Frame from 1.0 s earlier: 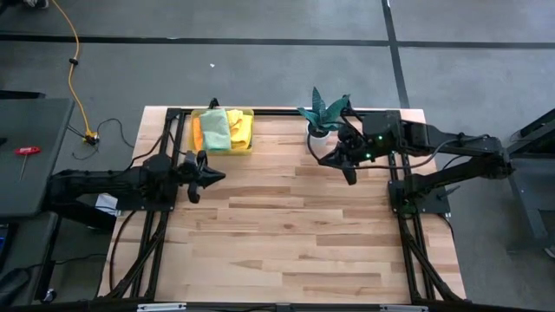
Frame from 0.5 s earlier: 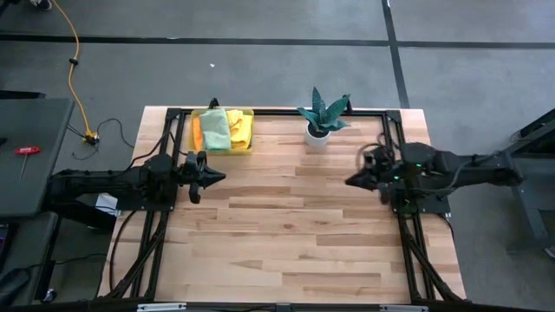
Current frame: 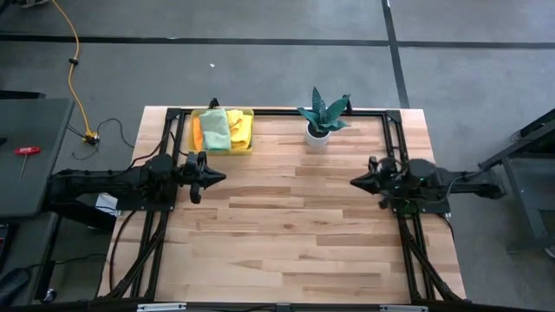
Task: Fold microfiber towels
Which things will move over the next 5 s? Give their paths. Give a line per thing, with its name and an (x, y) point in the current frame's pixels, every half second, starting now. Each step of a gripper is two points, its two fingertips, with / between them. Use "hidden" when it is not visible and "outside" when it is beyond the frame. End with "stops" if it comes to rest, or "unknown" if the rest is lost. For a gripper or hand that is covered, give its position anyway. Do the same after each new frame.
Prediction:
robot's left gripper: (226, 177)/(226, 177) (226, 177)/(226, 177) (222, 179)/(222, 179) (215, 180)/(215, 180) stops

